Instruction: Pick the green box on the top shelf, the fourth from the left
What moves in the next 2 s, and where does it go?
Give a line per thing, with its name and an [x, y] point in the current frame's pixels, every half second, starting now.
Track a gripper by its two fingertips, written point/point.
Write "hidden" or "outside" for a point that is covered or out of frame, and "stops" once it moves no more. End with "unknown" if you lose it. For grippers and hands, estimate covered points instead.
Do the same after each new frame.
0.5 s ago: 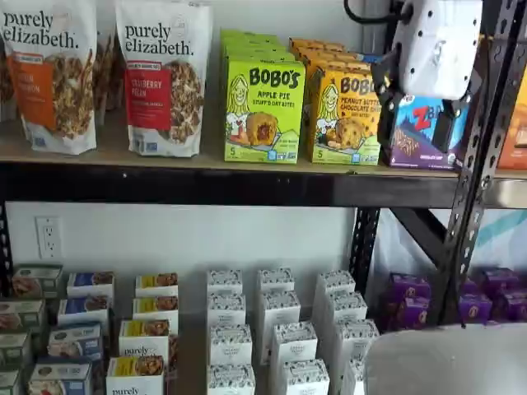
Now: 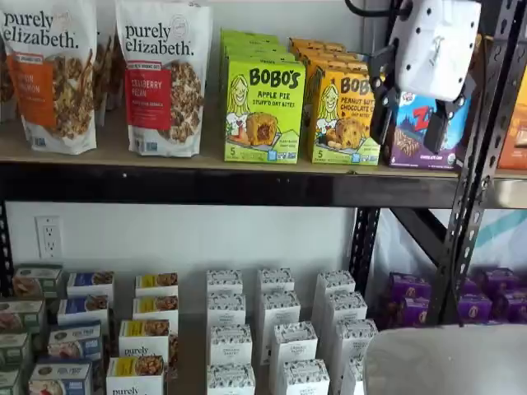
robot gripper: [377, 142]/[431, 151] [364, 140]/[417, 147] [341, 121]/[393, 128] [318, 102]/[369, 109] [295, 83]/[345, 91]

